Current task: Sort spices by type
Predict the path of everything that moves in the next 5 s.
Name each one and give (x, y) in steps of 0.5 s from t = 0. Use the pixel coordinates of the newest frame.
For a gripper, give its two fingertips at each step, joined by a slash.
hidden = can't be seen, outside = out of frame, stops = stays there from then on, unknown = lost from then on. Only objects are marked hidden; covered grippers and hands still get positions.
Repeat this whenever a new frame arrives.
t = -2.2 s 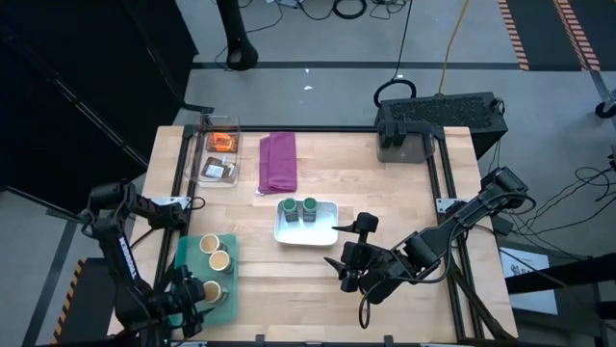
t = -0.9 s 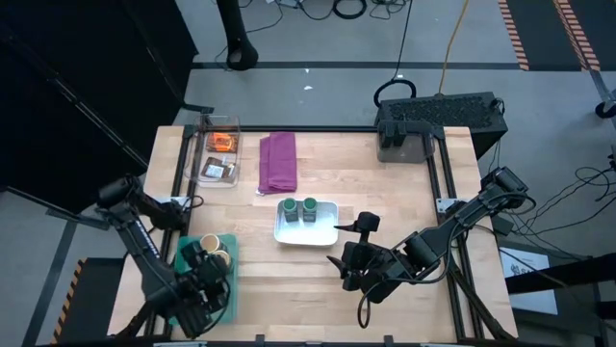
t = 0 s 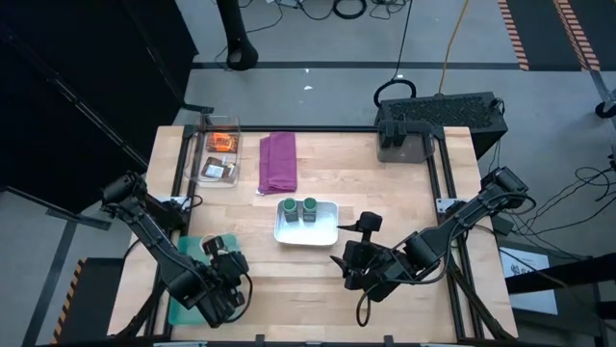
robot's left gripper: (241, 264)/(243, 270) (237, 259)/(239, 265) (225, 267)/(227, 274) (242, 268)/(244, 275) (296, 291)/(294, 298) (318, 261)/(315, 268) (331, 233)/(328, 240) (316, 222)/(314, 229) (310, 237)/(308, 244) (305, 222)/(303, 229) (268, 193)/(268, 201)
robot's right gripper: (331, 254)/(339, 227) (331, 256)/(338, 229) (331, 256)/(339, 229) (325, 253)/(332, 226) (309, 261)/(310, 232) (312, 249)/(311, 222) (339, 222)/(341, 194) (348, 220)/(350, 192) (349, 222)/(349, 194) (350, 220)/(351, 191) (350, 215)/(352, 187)

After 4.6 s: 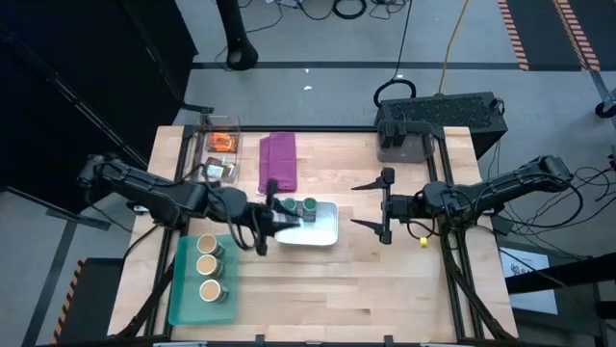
robot's left gripper: (303, 218)/(302, 226) (261, 191)/(262, 199) (250, 175)/(252, 183) (232, 176)/(233, 184) (227, 180)/(228, 187) (234, 186)/(235, 193) (233, 186)/(234, 193) (236, 188)/(236, 194) (239, 191)/(240, 198) stops
robot's right gripper: (350, 219)/(351, 191) (350, 215)/(352, 187) (360, 210)/(363, 180) (378, 204)/(380, 174) (391, 199)/(393, 169) (406, 193)/(409, 163) (406, 192)/(411, 164) (401, 195)/(406, 170) (399, 194)/(404, 169) stops

